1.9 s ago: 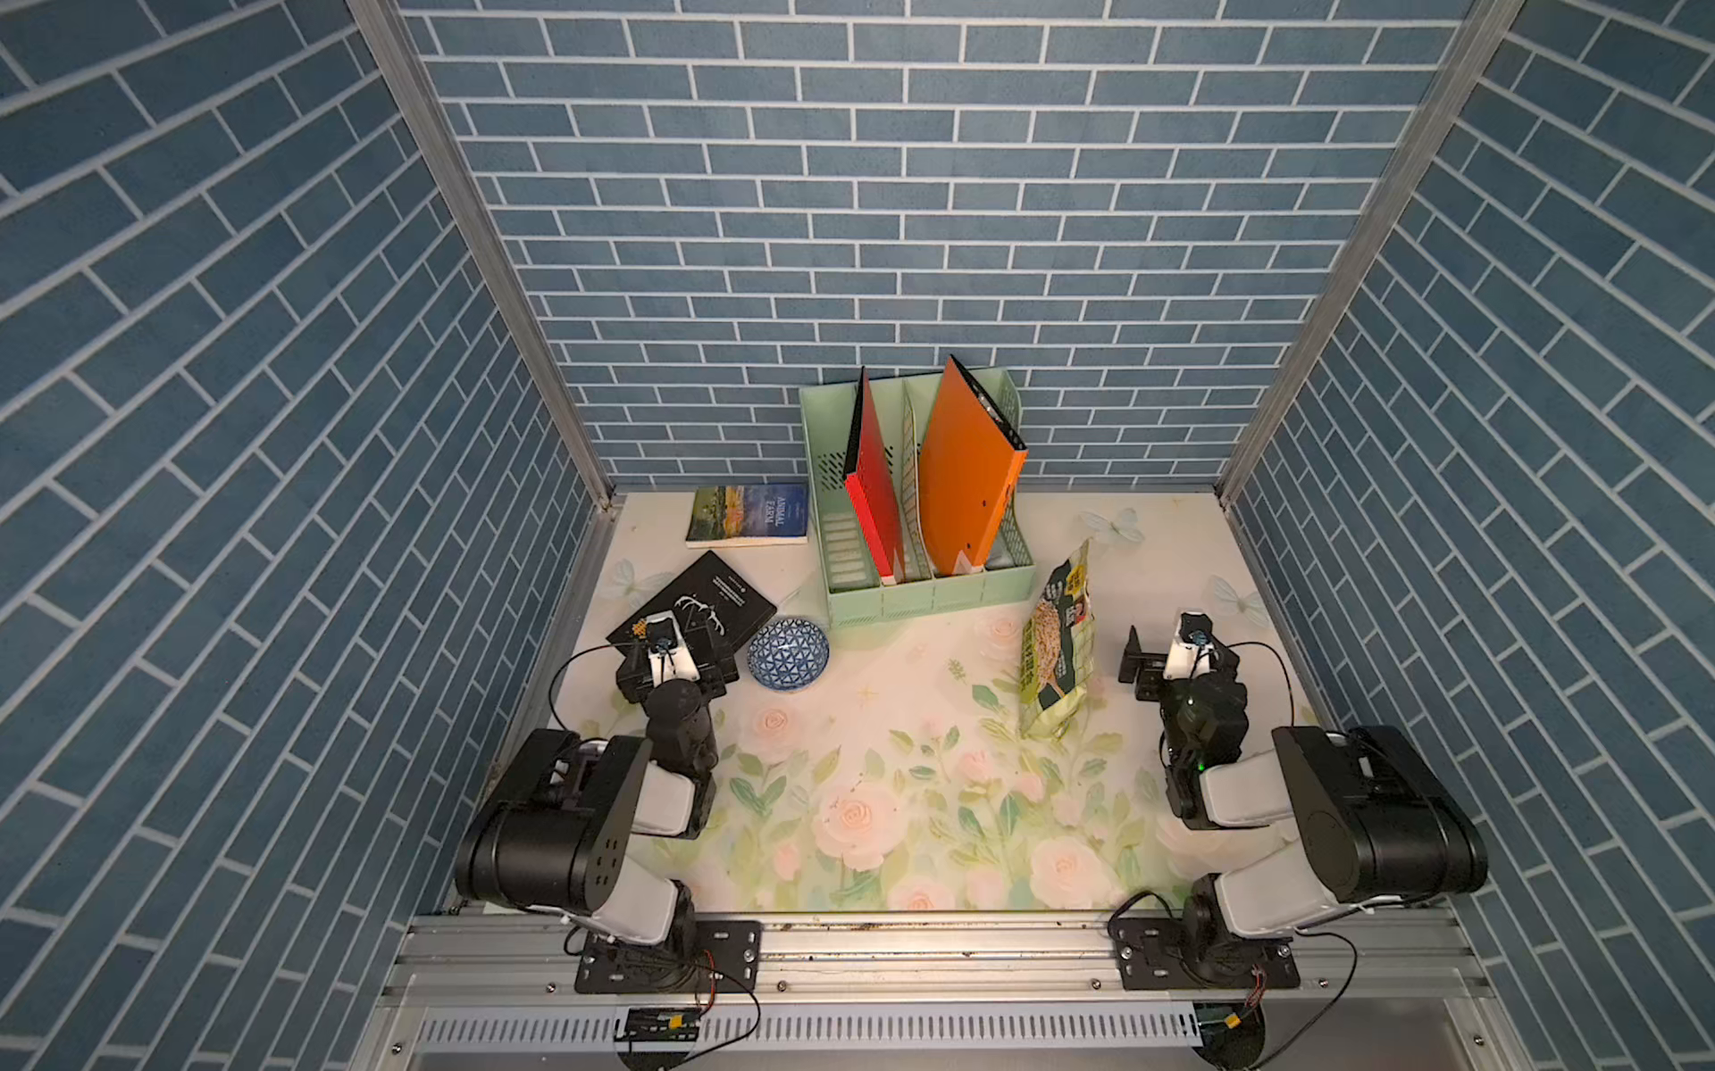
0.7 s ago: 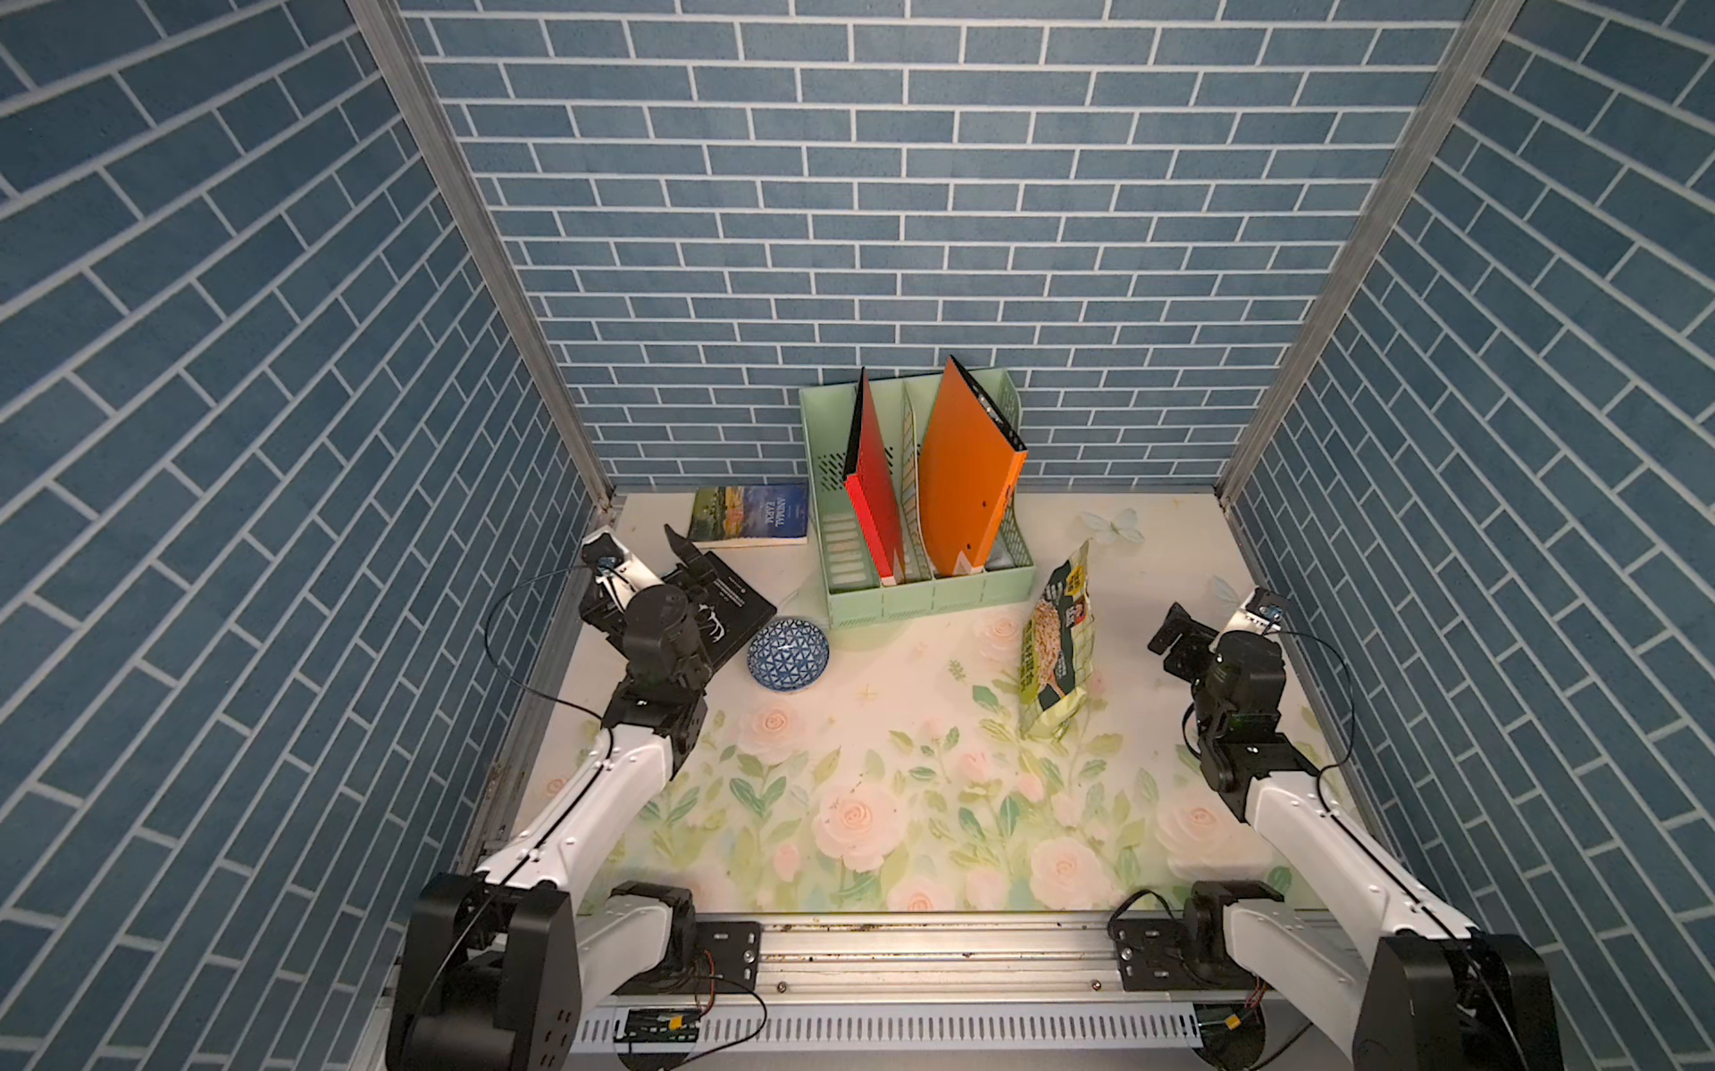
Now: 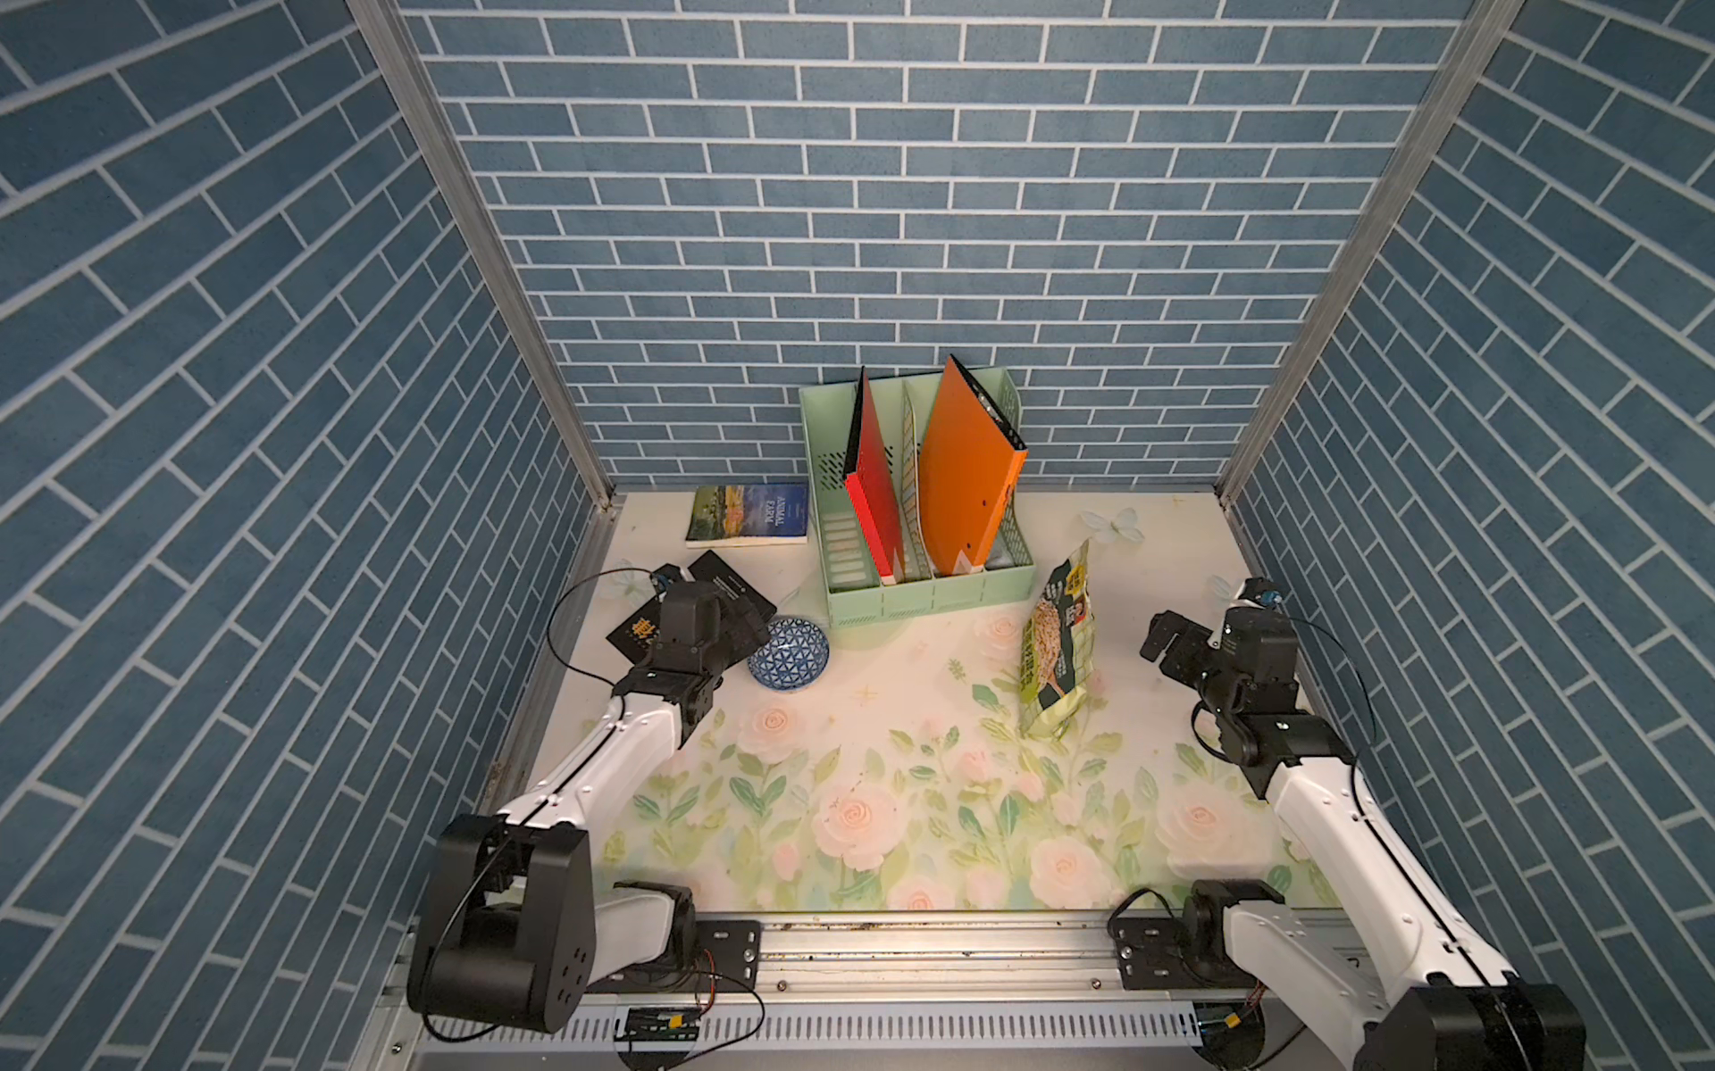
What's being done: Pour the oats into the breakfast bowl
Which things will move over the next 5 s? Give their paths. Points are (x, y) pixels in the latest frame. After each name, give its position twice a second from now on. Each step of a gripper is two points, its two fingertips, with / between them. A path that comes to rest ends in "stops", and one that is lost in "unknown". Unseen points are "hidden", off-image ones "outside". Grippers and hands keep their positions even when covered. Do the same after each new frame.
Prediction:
blue patterned bowl: (788, 653) (788, 653) (788, 653) (856, 698) (923, 770) (938, 789) stops
green and yellow oats bag: (1058, 648) (1058, 648) (1058, 648) (1058, 648) (1058, 648) (1057, 648) (1056, 648) (1041, 686) stops
robot's left gripper: (707, 639)/(755, 611) (743, 666)/(769, 651) (759, 668)/(764, 666) (813, 686)/(818, 684) (886, 785)/(892, 784) (877, 770)/(923, 766) (875, 713)/(940, 708) (914, 665)/(980, 661) (942, 657)/(1000, 655) (1005, 647)/(1043, 647) (1008, 648)/(1039, 646)
robot's right gripper: (1156, 619)/(1221, 651) (1126, 634)/(1190, 660) (1107, 630)/(1173, 651) (1106, 609)/(1173, 628) (1097, 595)/(1159, 609) (1060, 606)/(1112, 609) (1074, 620)/(1077, 619) (1060, 648)/(1063, 647) (1097, 608)/(1129, 613) (1093, 633)/(1110, 638) (1073, 636)/(1086, 639)

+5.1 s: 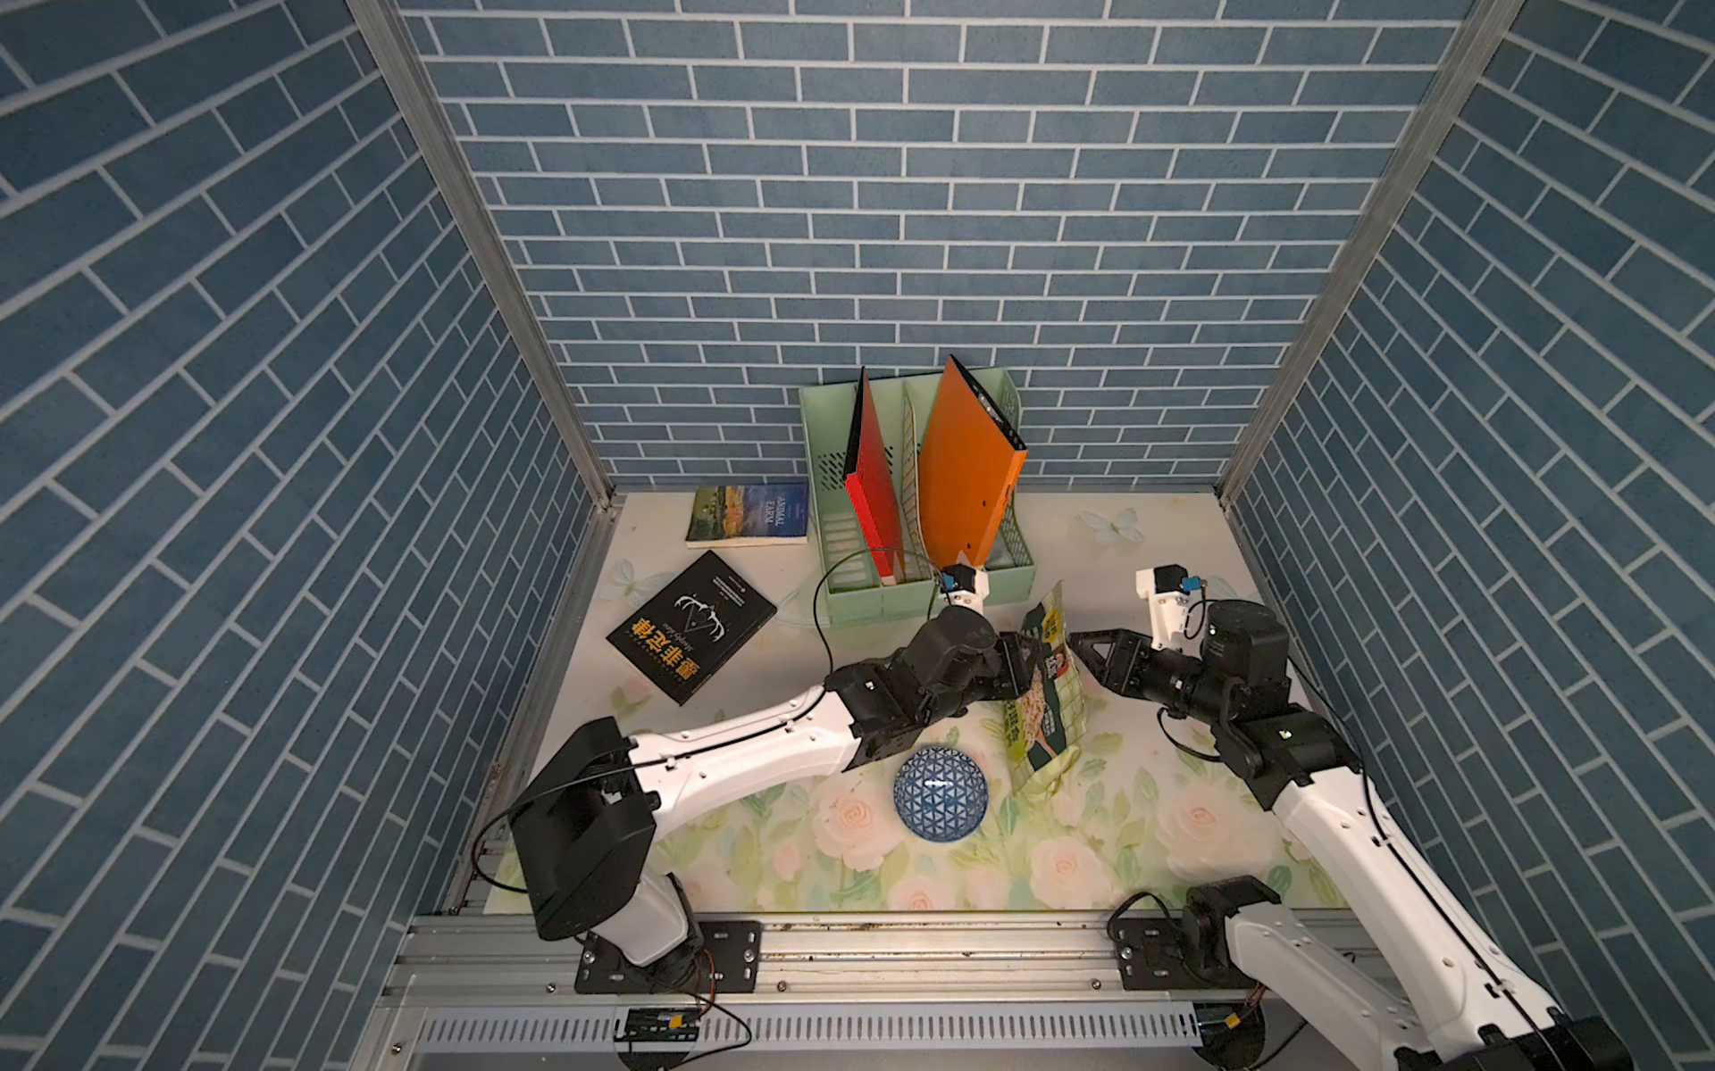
robot's left gripper: (1008, 649)/(1038, 646) (1007, 651)/(1037, 648) (1004, 655)/(1034, 652) (1004, 656)/(1034, 653) (1004, 656)/(1034, 653) (1004, 656)/(1034, 653) (1002, 652)/(1035, 648) (1032, 624)/(1059, 620) (1038, 627)/(1056, 625) (1046, 615)/(1048, 615) (1009, 599)/(1011, 598)
robot's right gripper: (1068, 639)/(1081, 642) (1063, 640)/(1075, 642) (1067, 635)/(1074, 637) (1068, 634)/(1073, 635) (1070, 634)/(1075, 636) (1061, 643)/(1071, 645) (1062, 644)/(1064, 645) (1053, 645)/(1055, 645) (1054, 645)/(1056, 646) (1067, 632)/(1069, 633) (1104, 593)/(1106, 594)

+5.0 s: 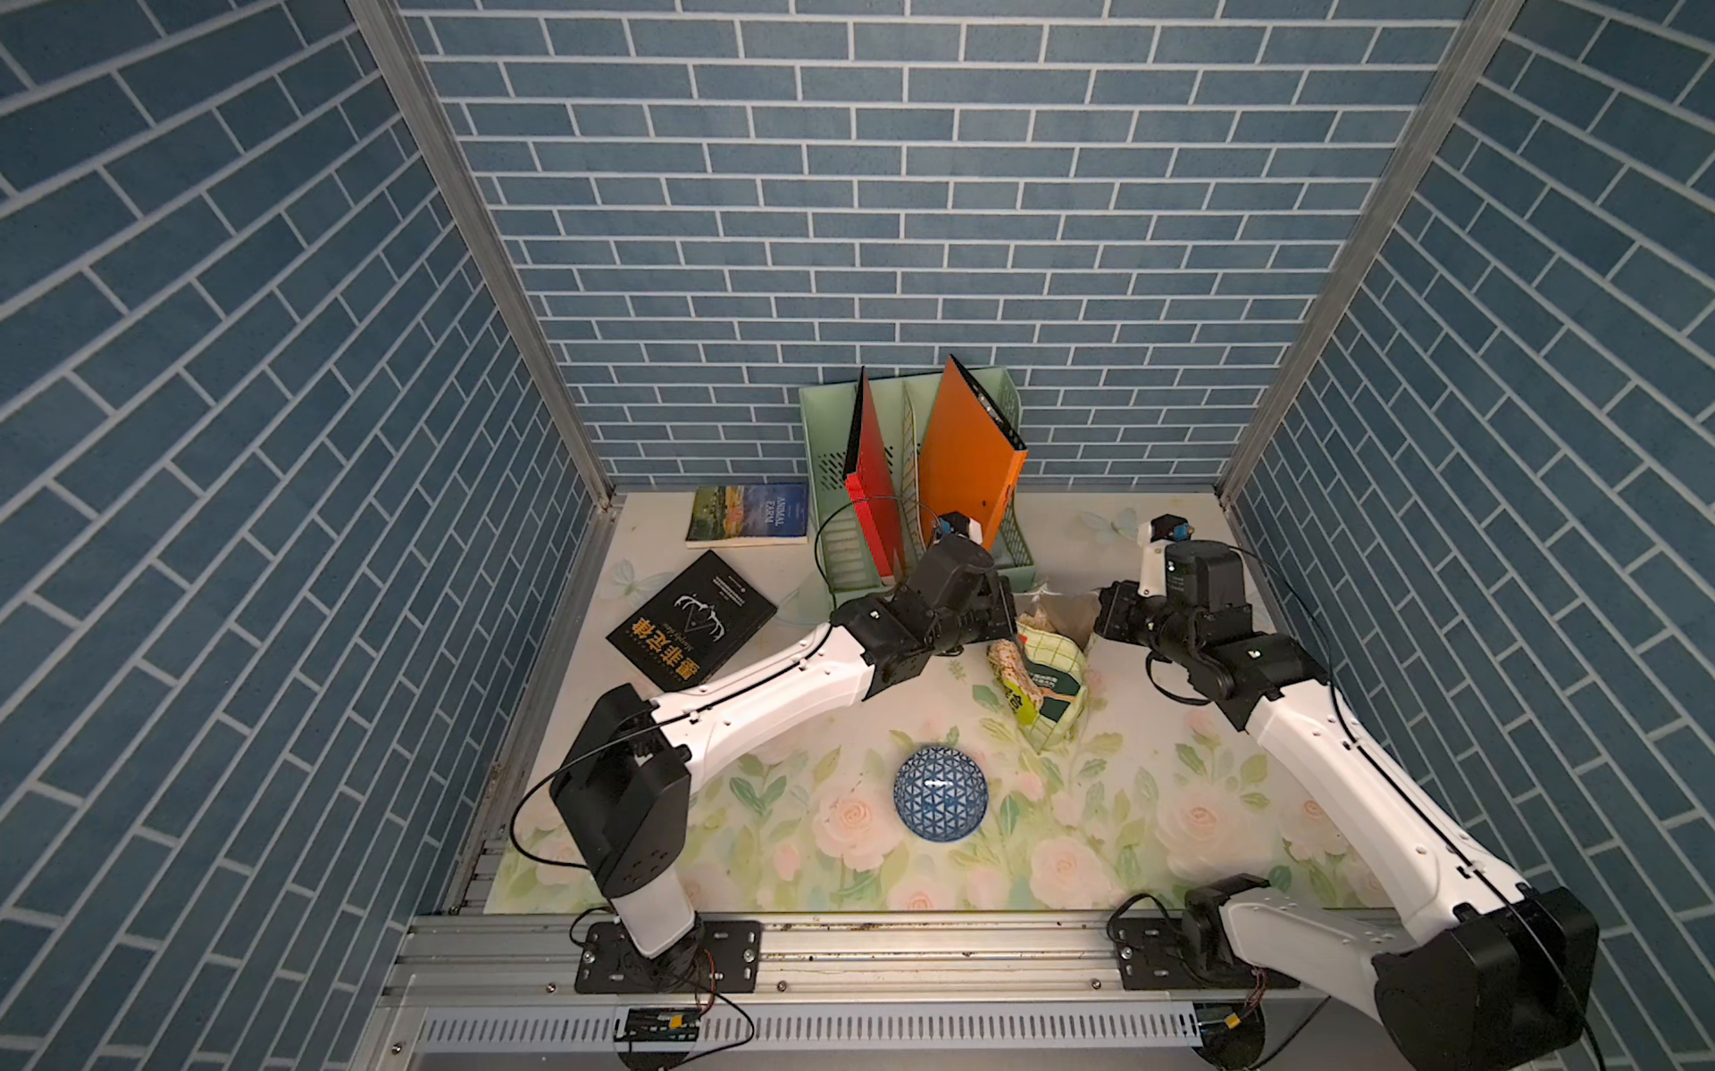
green and yellow oats bag: (1042, 664) (1034, 657) (1030, 654) (1025, 654) (1013, 665) (1010, 667) (1008, 667) stops
robot's right gripper: (1104, 593)/(1106, 594) (1087, 574)/(1098, 575) (1072, 595)/(1119, 593) (1068, 597)/(1080, 594) (1082, 561)/(1084, 560) (1066, 629)/(1124, 626) (1034, 699)/(1092, 690) (1020, 724)/(1078, 706) (1000, 731)/(1056, 702) (988, 727)/(1042, 696) (985, 734)/(1034, 702)

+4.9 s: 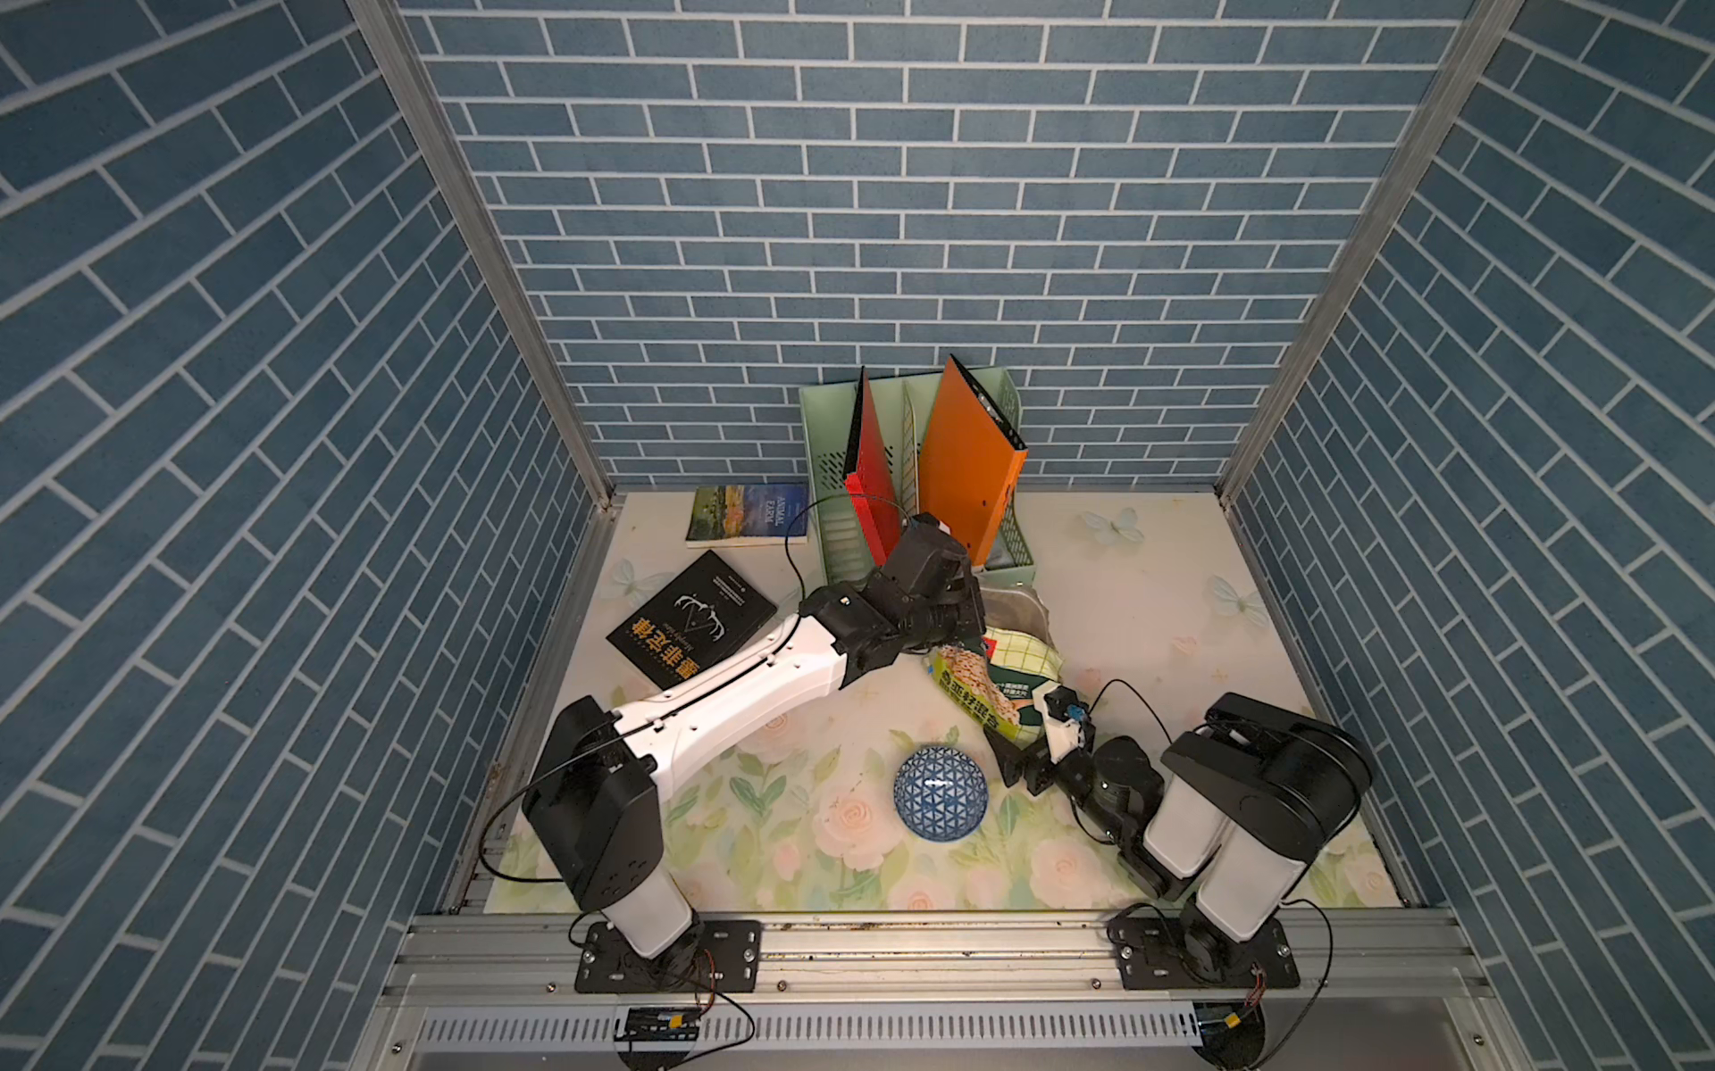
blue patterned bowl: (941, 793) (941, 793) (941, 793) (941, 793) (941, 793) (941, 793) (941, 793) (942, 792) (952, 787) (941, 744) (931, 713)
green and yellow oats bag: (997, 667) (995, 667) (994, 661) (993, 649) (999, 641) (993, 620) (1001, 606) (1025, 620) (1038, 630) (1049, 646) (1050, 671)
robot's left gripper: (976, 607)/(978, 607) (975, 607)/(977, 606) (974, 606)/(975, 605) (964, 598)/(968, 597) (933, 570)/(957, 564) (857, 642)/(891, 636) (861, 769)/(897, 768) (876, 795)/(905, 796) (902, 796)/(908, 796) (899, 745)/(905, 745) (888, 715)/(893, 715)
robot's right gripper: (985, 730)/(1037, 697) (983, 738)/(1030, 707) (990, 724)/(1017, 706) (999, 708)/(1009, 702) (1022, 706)/(1033, 700) (1026, 686)/(1036, 678) (1045, 666)/(1055, 657) (1083, 672)/(1093, 662) (1099, 681)/(1108, 670) (1122, 689)/(1130, 677) (1128, 697)/(1133, 684)

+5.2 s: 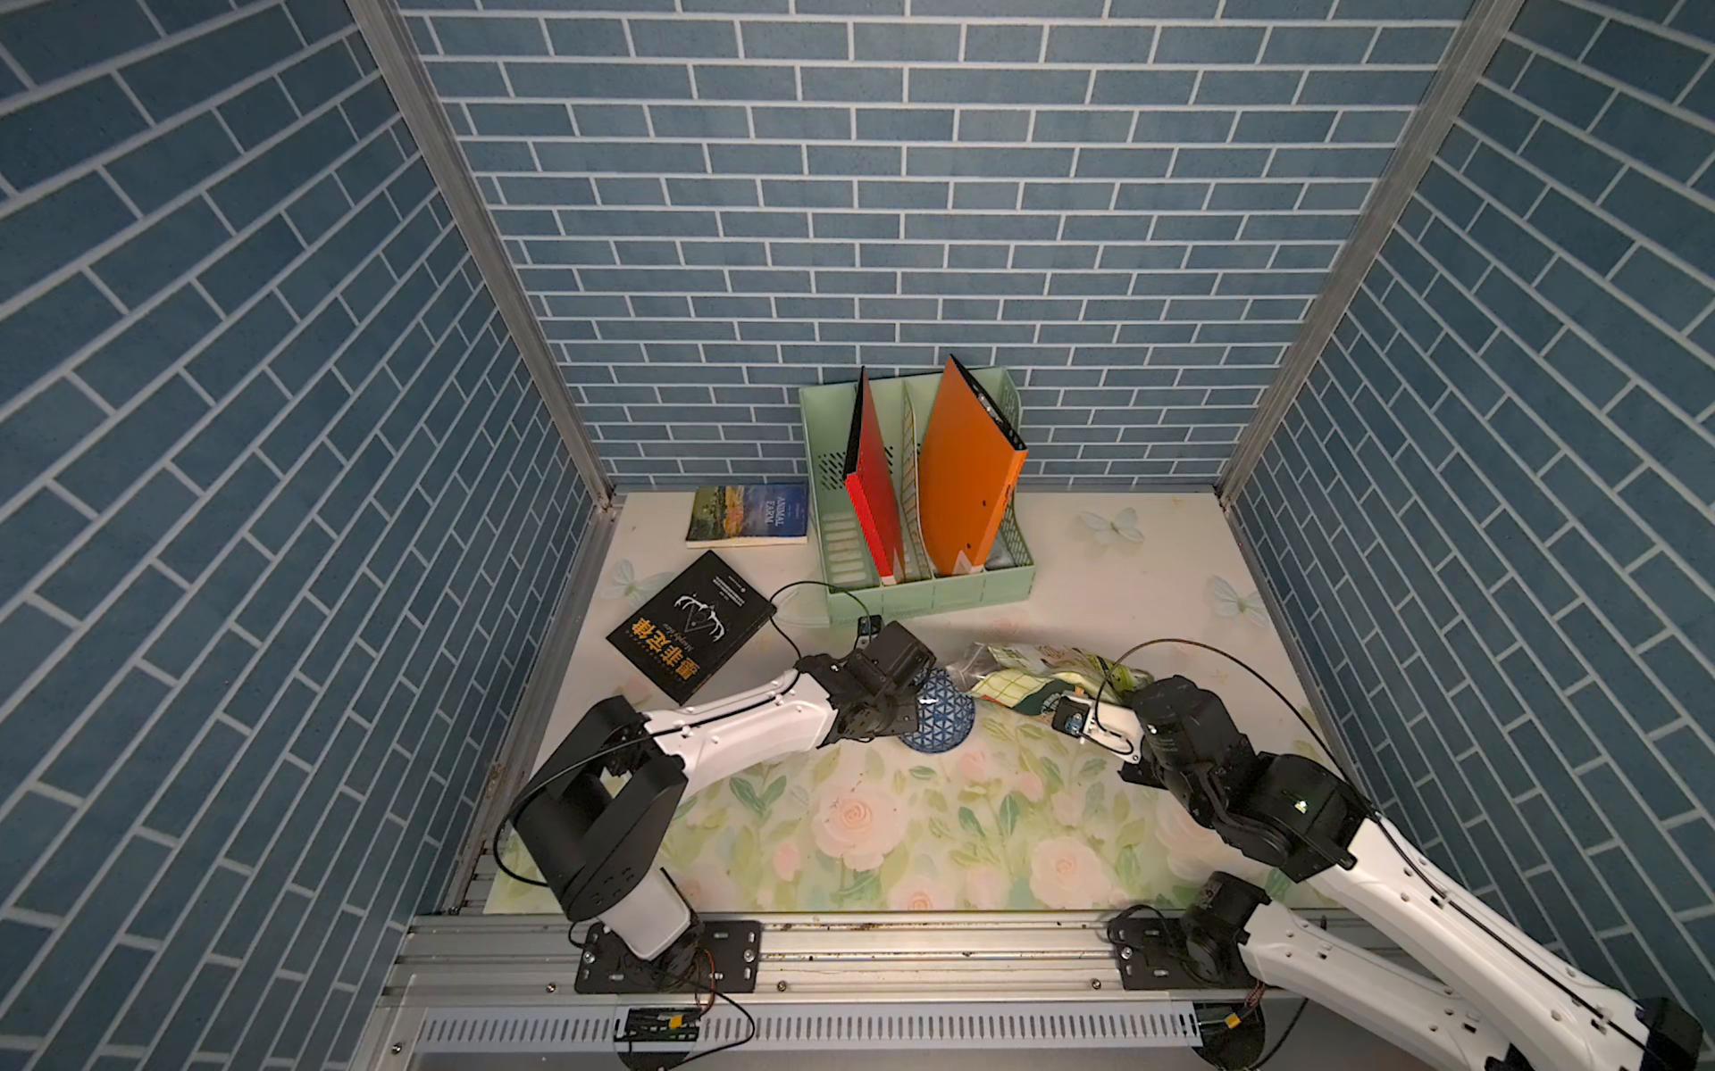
green and yellow oats bag: (1048, 683) (1042, 691) (1038, 689) (1034, 683) (1032, 674) (1031, 672) (1028, 672) (1020, 672) (1009, 674) stops
robot's left gripper: (891, 712)/(896, 711) (884, 699)/(908, 695) (868, 674)/(895, 668) (874, 687)/(900, 679) stops
robot's right gripper: (1123, 707)/(1127, 693) (1114, 711)/(1117, 698) (1104, 695)/(1105, 682) (1101, 681)/(1100, 669) (1089, 675)/(1088, 664) (1085, 668)/(1083, 659) (1080, 667)/(1077, 658) (1073, 662)/(1070, 654) (1064, 659)/(1060, 652) stops

